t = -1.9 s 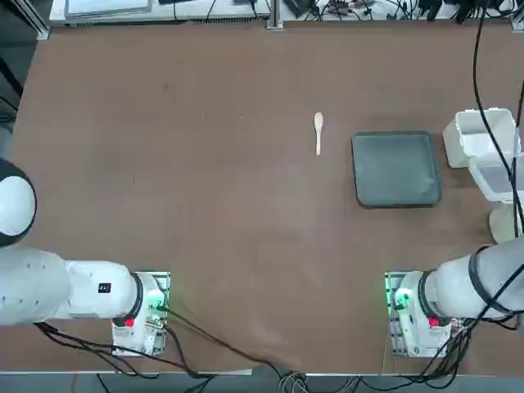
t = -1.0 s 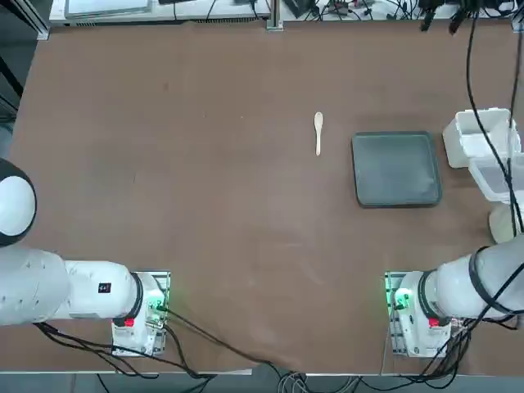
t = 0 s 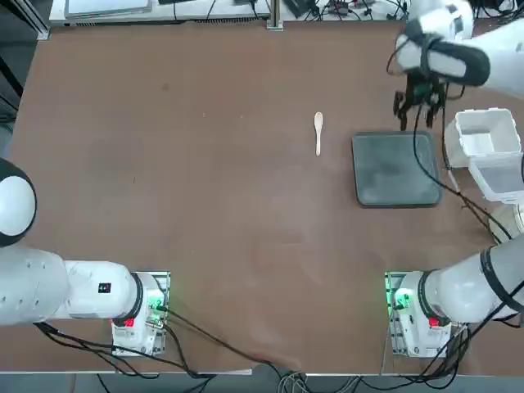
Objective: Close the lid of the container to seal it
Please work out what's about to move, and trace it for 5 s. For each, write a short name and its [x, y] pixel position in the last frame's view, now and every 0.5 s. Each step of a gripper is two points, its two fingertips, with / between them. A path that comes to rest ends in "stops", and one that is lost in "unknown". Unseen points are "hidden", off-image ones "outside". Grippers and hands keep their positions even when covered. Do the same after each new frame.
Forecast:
white plastic container with hinged lid: [489, 153] [489, 153] [489, 153] [489, 153] [489, 153] [489, 153] [489, 153] [490, 152] [490, 148] [488, 140] [486, 133]
right gripper: [403, 130]/[429, 128] [421, 159]/[436, 157] [437, 186]/[444, 184] [447, 210]/[452, 208] [457, 220]/[462, 217] [467, 215]/[472, 212] [475, 208]/[480, 205] [482, 204]/[486, 200] [489, 194]/[494, 190] [506, 150]/[511, 146] [518, 107]/[522, 102]

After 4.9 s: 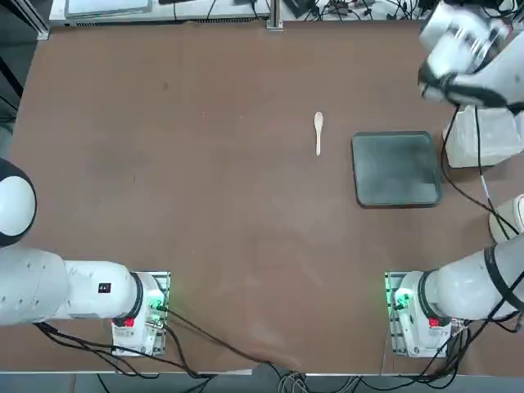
right gripper: [519, 114]/[522, 109] [513, 87]/[522, 83] [508, 69]/[517, 66] outside outside outside [515, 101]/[520, 99] [515, 101]/[520, 99] [516, 101]/[522, 99] outside outside

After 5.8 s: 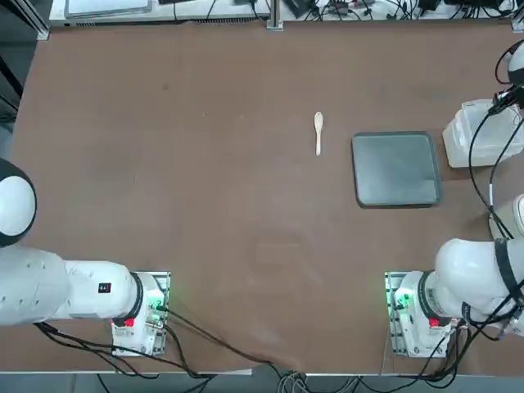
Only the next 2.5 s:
right gripper: [517, 114]/[522, 111] [518, 111]/[522, 108] [519, 107]/[522, 105] outside [488, 45]/[507, 44] [462, 30]/[492, 30]

